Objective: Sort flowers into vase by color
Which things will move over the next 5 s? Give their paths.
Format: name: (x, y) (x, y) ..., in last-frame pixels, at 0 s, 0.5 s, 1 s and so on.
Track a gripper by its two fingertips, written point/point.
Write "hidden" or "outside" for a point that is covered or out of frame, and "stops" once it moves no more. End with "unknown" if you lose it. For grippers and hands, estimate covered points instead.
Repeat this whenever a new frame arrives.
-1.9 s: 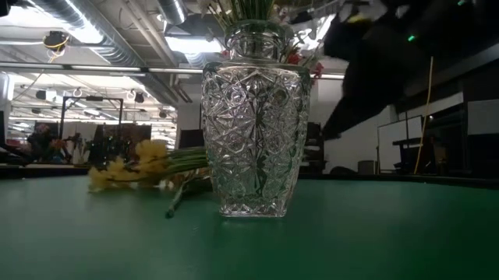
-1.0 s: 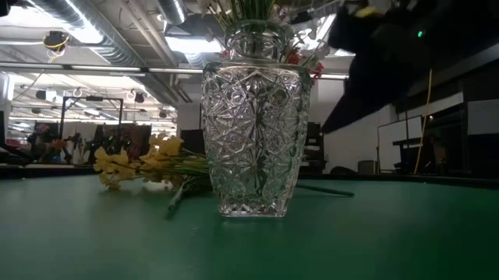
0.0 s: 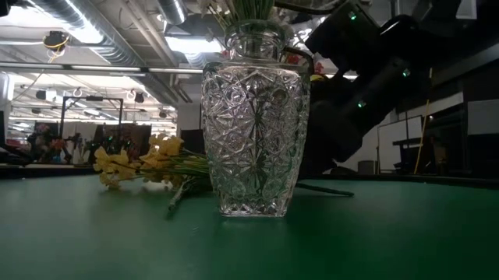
large yellow flower bunch: (184, 166) (184, 150) (176, 93) hidden hidden hidden hidden hidden (256, 6) (254, 8) (248, 10)
robot's right gripper: (272, 179)/(275, 179) (268, 167)/(268, 167) (261, 86)/(261, 87) outside outside outside outside outside outside outside outside

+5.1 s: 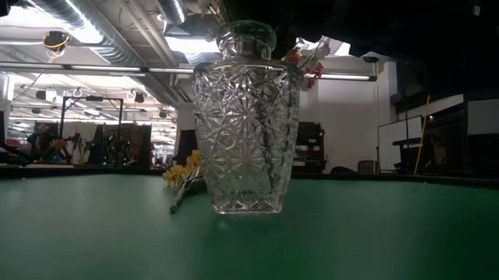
cut glass vase: (246, 121) (251, 122) (255, 122) stops

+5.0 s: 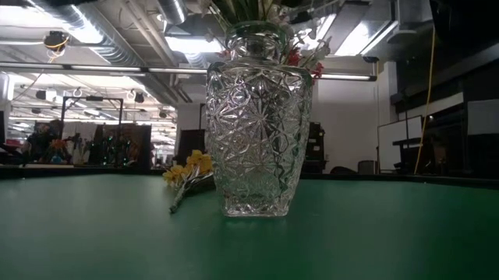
robot's left gripper: outside (21, 1)/(21, 1) outside outside outside outside outside outside outside outside outside

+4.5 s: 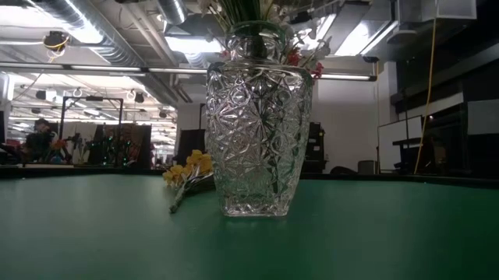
large yellow flower bunch: (248, 11) (248, 11) (247, 11) (247, 11) (246, 11) (247, 13) (248, 18) (249, 22) (249, 26) (249, 28) (249, 30)

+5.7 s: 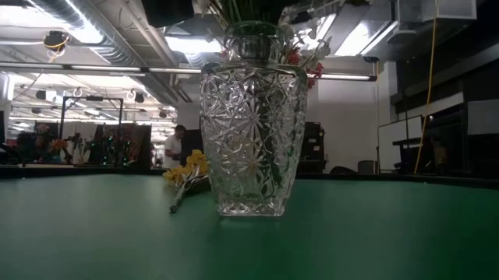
robot's left gripper: outside outside (138, 64)/(137, 64) (140, 146)/(141, 144) (110, 119)/(108, 113) (94, 110)/(103, 103) (147, 148)/(155, 139) (175, 147)/(184, 138) (182, 146)/(191, 137) (173, 161)/(182, 154) (167, 180)/(181, 168)

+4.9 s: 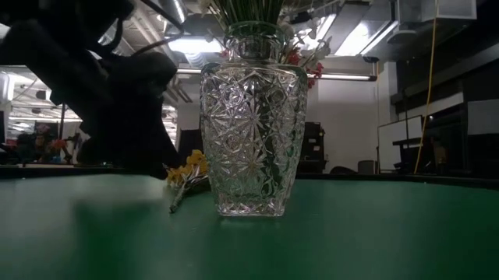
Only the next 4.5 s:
small yellow flower bunch: (193, 176) (195, 177) (201, 179) (208, 182) (189, 165) (165, 144) (144, 115) (140, 58) (162, 6) hidden
robot's left gripper: (167, 176)/(179, 166) (174, 185)/(192, 171) (189, 192)/(206, 179) (193, 190)/(194, 189) (172, 198)/(172, 198) (141, 148)/(141, 148) (117, 97)/(117, 97) (127, 45)/(127, 45) outside outside

